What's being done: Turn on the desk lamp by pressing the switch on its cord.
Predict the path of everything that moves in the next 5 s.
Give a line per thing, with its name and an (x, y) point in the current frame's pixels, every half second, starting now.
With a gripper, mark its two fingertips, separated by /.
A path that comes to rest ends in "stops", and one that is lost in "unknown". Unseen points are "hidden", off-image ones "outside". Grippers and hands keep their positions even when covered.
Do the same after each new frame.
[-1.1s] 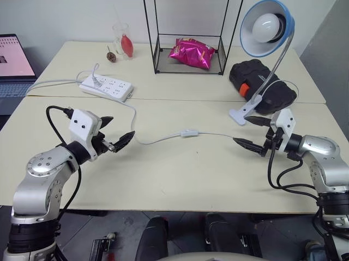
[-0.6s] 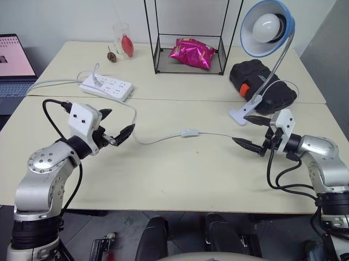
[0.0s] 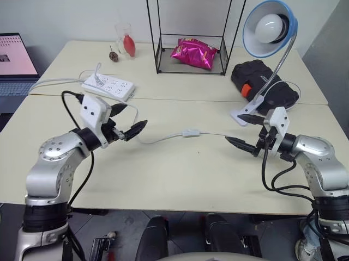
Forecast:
white inline cord switch: (191, 133) (191, 133) (190, 134) (190, 134) (194, 126) (199, 112) stops
left gripper: (128, 104)/(147, 120) (154, 113)/(169, 126) (170, 122)/(180, 133) (185, 130)/(192, 140) (190, 124)/(194, 131) (195, 111)/(200, 118) stops
right gripper: (237, 116)/(225, 137) (233, 123)/(219, 144) (230, 126)/(216, 148) (227, 130)/(212, 151) (223, 131)/(209, 146) (213, 125)/(203, 127) (203, 108)/(201, 109) (199, 107)/(197, 108) stops

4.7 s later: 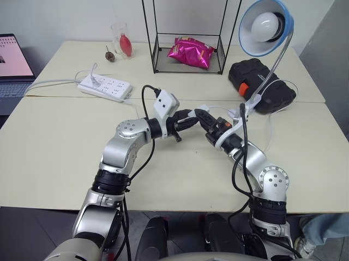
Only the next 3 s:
white inline cord switch: (198, 111) (198, 111) (198, 111) (198, 111) (194, 124) (191, 132) (190, 132)
left gripper: (194, 111)/(199, 118) (194, 111)/(199, 118) (194, 111)/(199, 118) (194, 111)/(199, 118) (190, 123)/(195, 130) (185, 130)/(193, 142) (178, 123)/(189, 140)
right gripper: (196, 108)/(195, 109) (197, 108)/(195, 109) (197, 109)/(195, 110) (198, 114)/(196, 115) (215, 128)/(208, 143) (229, 131)/(220, 156) (234, 129)/(226, 153)

